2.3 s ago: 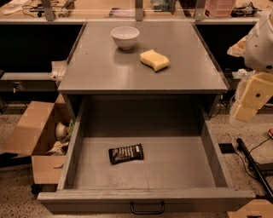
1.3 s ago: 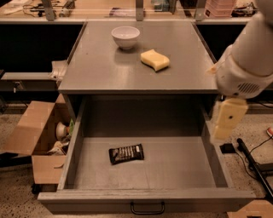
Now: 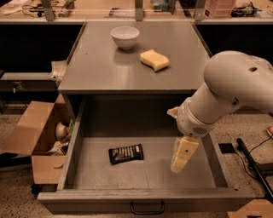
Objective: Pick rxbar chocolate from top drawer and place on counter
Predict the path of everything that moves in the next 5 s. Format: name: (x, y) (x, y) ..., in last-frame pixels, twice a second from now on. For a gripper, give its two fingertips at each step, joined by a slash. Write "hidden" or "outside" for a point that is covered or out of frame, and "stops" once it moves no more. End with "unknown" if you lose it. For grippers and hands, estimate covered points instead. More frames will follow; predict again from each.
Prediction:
robot gripper: (175, 171)/(167, 112) (160, 167)/(154, 111) (151, 166)/(145, 113) (144, 165)/(136, 115) (134, 166)/(123, 118) (127, 171)/(118, 123) (123, 175)/(115, 129) (123, 178)/(116, 130) (123, 178)/(117, 133) (124, 177)/(118, 137) (123, 173)/(119, 143)

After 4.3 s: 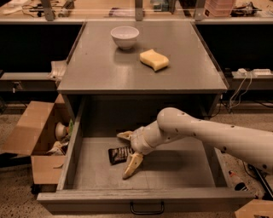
black rxbar chocolate bar: (126, 154) (126, 153) (129, 150) (134, 146) (142, 138) (148, 130) (152, 121) (158, 108) (163, 94) (168, 78) (175, 67)
gray drawer with black handle: (144, 155) (144, 153) (144, 150) (144, 148) stops
robot gripper: (124, 178)/(117, 135) (123, 174)/(118, 141) (123, 166)/(120, 142) (124, 156)/(122, 140) (130, 146)/(129, 131) (136, 139)/(135, 124) (140, 130)/(139, 115) (144, 117)/(144, 101) (149, 102)/(150, 86) (154, 85)/(155, 70) (162, 72)/(164, 58)

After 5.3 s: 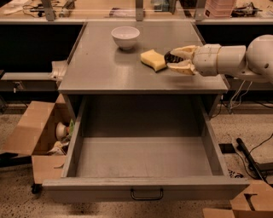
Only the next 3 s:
black rxbar chocolate bar: (180, 61) (187, 60) (190, 60) (191, 59) (190, 60) (187, 66) (186, 68)
robot gripper: (167, 65)/(170, 52) (175, 62)/(178, 50) (178, 61)/(181, 50) (179, 60)/(183, 49) (178, 62)/(182, 50) (177, 67)/(187, 44) (178, 74)/(199, 31)

